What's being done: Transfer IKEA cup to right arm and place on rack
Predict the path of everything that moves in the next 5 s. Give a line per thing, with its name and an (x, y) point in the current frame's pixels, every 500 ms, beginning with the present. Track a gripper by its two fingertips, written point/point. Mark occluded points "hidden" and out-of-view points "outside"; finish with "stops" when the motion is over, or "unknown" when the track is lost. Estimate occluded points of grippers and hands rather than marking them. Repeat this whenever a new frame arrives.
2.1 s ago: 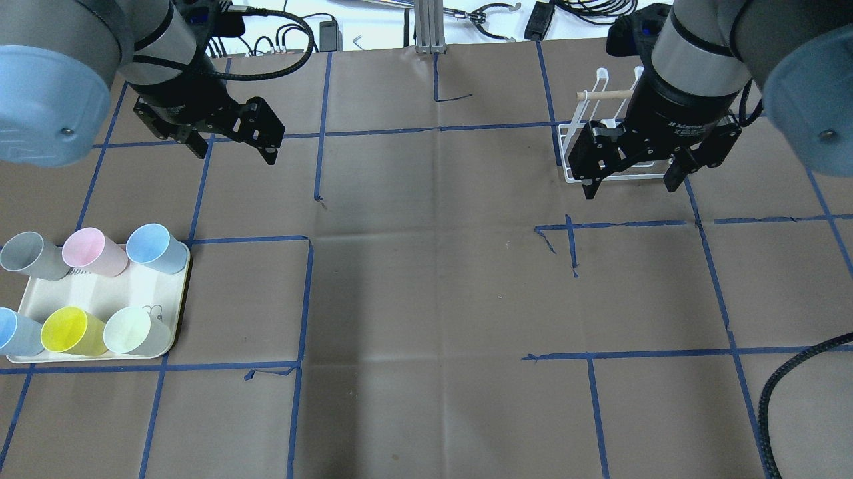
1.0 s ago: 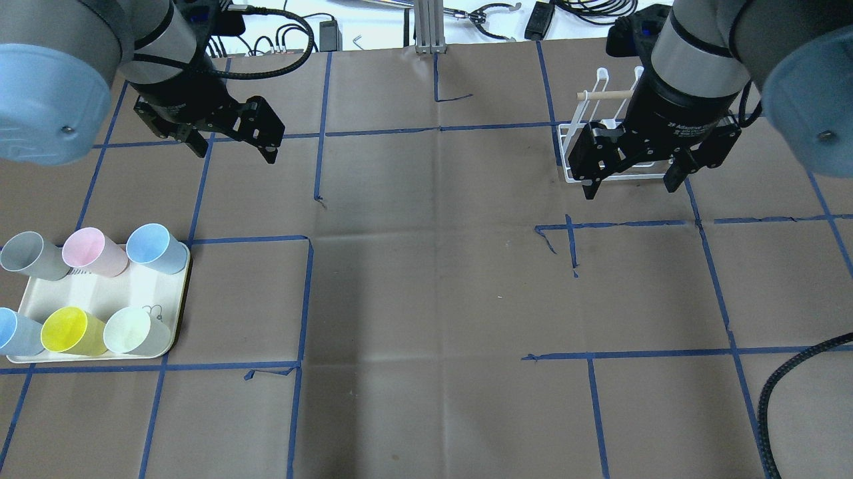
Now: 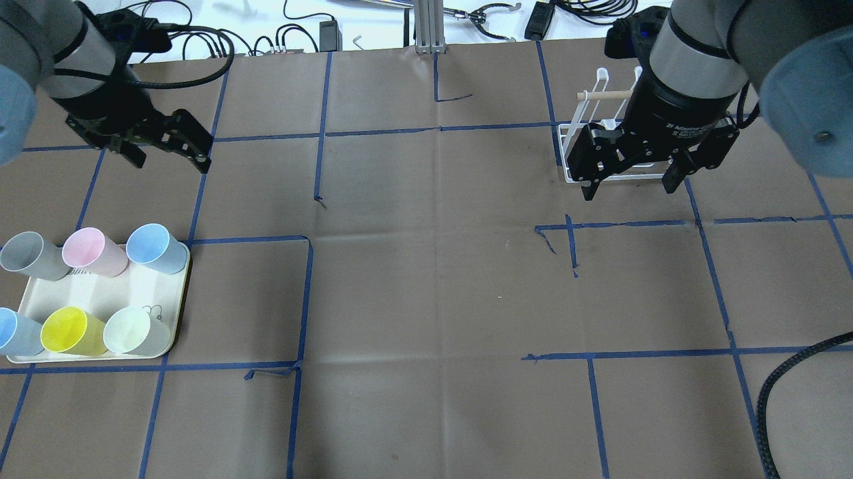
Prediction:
light blue cup: (157, 249) (157, 249) (157, 249) (157, 249) (157, 249) (157, 249) (157, 249) (150, 244) (133, 229) (141, 188) (182, 130)
robot's left gripper: (150, 163)/(210, 167) (97, 192)/(153, 196) (105, 218)/(157, 222) (126, 236)/(175, 239) (134, 241)/(181, 243) (140, 248)/(186, 249) (151, 252)/(186, 253) (166, 251)/(168, 251) (148, 230)/(149, 230) (132, 183)/(133, 183) (179, 126)/(180, 126)
robot's right gripper: (588, 195)/(662, 189) (588, 194)/(662, 188) (588, 196)/(661, 190) (587, 197)/(660, 192) (586, 197)/(659, 191) (586, 198)/(658, 192) (586, 198)/(659, 192) (585, 197)/(658, 192) (551, 168)/(617, 175) (501, 123)/(552, 157) (476, 105)/(506, 157)

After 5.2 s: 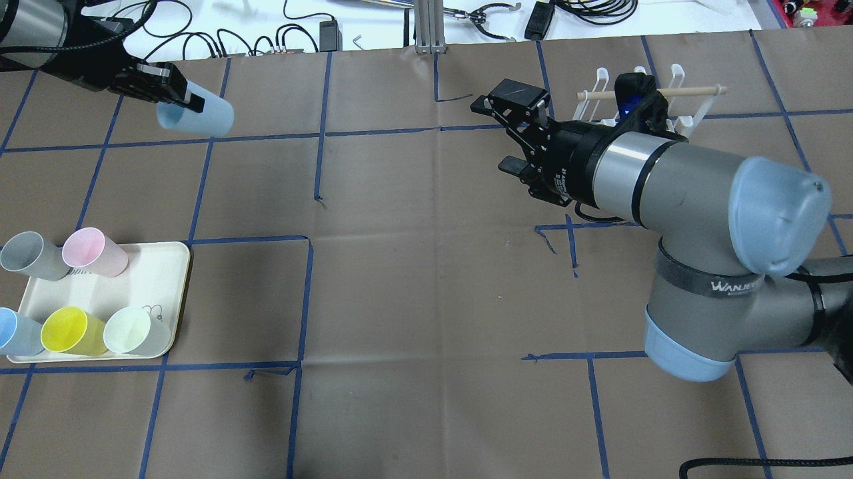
light blue cup: (195, 112) (262, 85) (327, 75) (374, 111) (407, 126) (413, 130) (417, 133) (417, 133) (417, 133) (417, 125) (435, 98)
robot's left gripper: (201, 106)/(202, 106) (271, 57)/(271, 57) (324, 84)/(324, 84) (382, 134)/(382, 135) (405, 144)/(406, 145) (411, 148)/(411, 149) (415, 150)/(416, 151) (416, 150)/(417, 151) (416, 149)/(417, 150) (406, 136)/(419, 149) (376, 121)/(403, 148)
robot's right gripper: (477, 105)/(502, 160) (489, 97)/(500, 159) (511, 86)/(517, 146) (478, 93)/(480, 153) (451, 105)/(456, 162) (442, 96)/(449, 153) (427, 95)/(435, 151) (420, 101)/(429, 153) (418, 107)/(425, 147) (418, 103)/(425, 143) (430, 69)/(438, 110)

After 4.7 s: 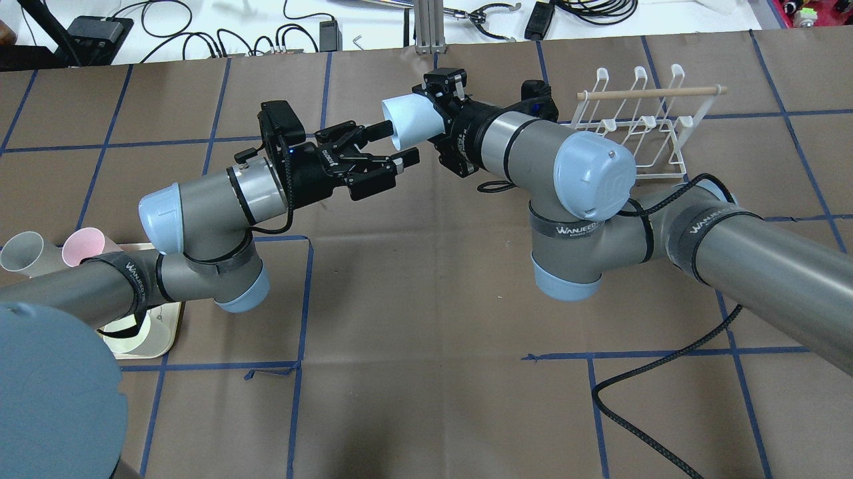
light blue cup: (417, 117) (452, 83) (506, 54) (558, 32) (597, 29) (602, 48) (601, 66) (596, 86) (596, 92) (596, 92) hidden
robot's left gripper: (396, 127)/(418, 150) (350, 117)/(377, 141) (304, 91)/(334, 100) (279, 80)/(316, 75) (287, 95)/(333, 84) (268, 126)/(324, 119) (206, 152)/(269, 153) (204, 162)/(266, 162) (189, 175)/(251, 175) (111, 238)/(171, 237) (85, 282)/(140, 279)
robot's right gripper: (419, 90)/(426, 131) (452, 53)/(463, 93) (502, 19)/(528, 45) outside/(585, 5) (585, 3)/(621, 2) (589, 25)/(624, 24) (584, 47)/(622, 46) (581, 48)/(628, 48) (582, 33)/(631, 33) outside (528, 5)/(570, 38)

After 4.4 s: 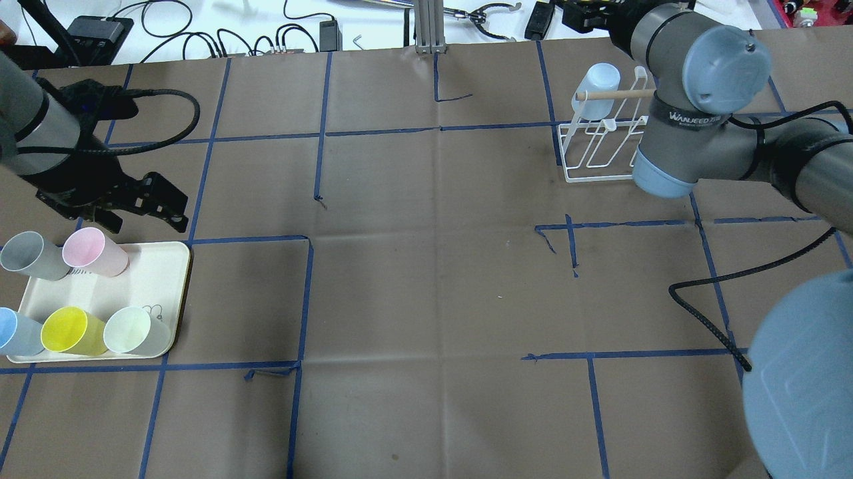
white cup: (137, 331) (137, 331) (137, 331) (137, 331) (135, 331) (127, 329) (107, 298) (85, 232) (105, 144) (206, 37) (302, 29)
robot's left gripper: (122, 228)/(183, 227) (82, 277)/(138, 275) (111, 301)/(163, 300) (120, 320)/(170, 319) (126, 332)/(171, 330) (143, 334)/(151, 334) (121, 314)/(123, 313) (85, 267)/(87, 267) (113, 140)/(114, 140) (208, 29)/(209, 28) (303, 39)/(304, 40)
robot's right gripper: (572, 2)/(625, 0) (535, 2)/(579, 29) (473, 27)/(498, 81) (459, 33)/(471, 96) (464, 35)/(475, 97) (465, 40)/(475, 101) (464, 46)/(474, 107) stops

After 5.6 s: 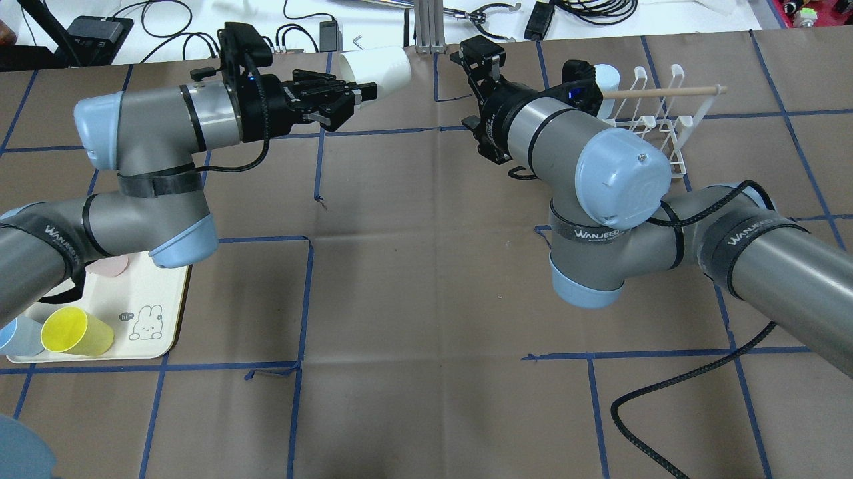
white cup: (376, 72) (407, 84) (408, 90) (408, 92) (408, 92) (408, 92) (408, 92) (407, 89) (405, 89) (426, 76) (473, 50)
robot's left gripper: (374, 87)/(375, 88) (408, 105)/(409, 106) (410, 111)/(411, 112) (410, 110)/(411, 111) (410, 109)/(411, 110) (410, 109)/(411, 110) (410, 109)/(411, 109) (409, 107)/(411, 108) (397, 97)/(417, 113) (348, 88)/(380, 112) (289, 81)/(324, 96)
robot's right gripper: (458, 58)/(467, 117) (448, 64)/(454, 124) (433, 64)/(440, 123) (422, 58)/(431, 117) (411, 61)/(421, 119) (411, 60)/(420, 117) (410, 60)/(420, 115) (408, 63)/(415, 104) (407, 62)/(415, 103) (409, 57)/(417, 98) (462, 21)/(473, 60)

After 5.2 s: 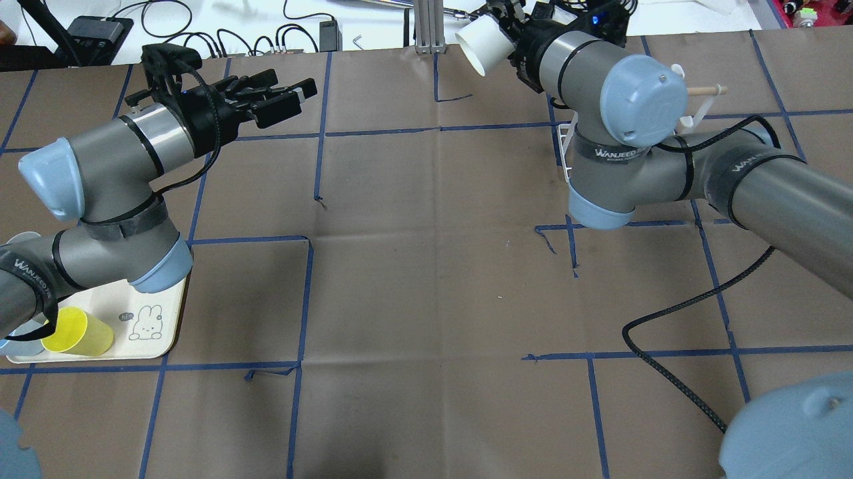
white cup: (488, 41) (579, 18) (671, 12) (692, 21) (690, 36) (685, 48) (686, 51) (688, 51) (680, 63) (667, 84) (665, 87)
robot's left gripper: (277, 74)/(313, 82) (252, 81)/(294, 74) (243, 121)/(295, 109) (200, 165)/(264, 158) (195, 180)/(261, 171) (199, 175)/(265, 166) (205, 168)/(270, 160) stops
robot's right gripper: (488, 8)/(503, 45) outside outside (673, 1)/outside (669, 22)/(704, 19) (664, 34)/(698, 32) (664, 37)/(698, 34) (667, 37)/(701, 35) (664, 37)/(707, 34) (664, 37)/(710, 34) (669, 19)/(718, 15)

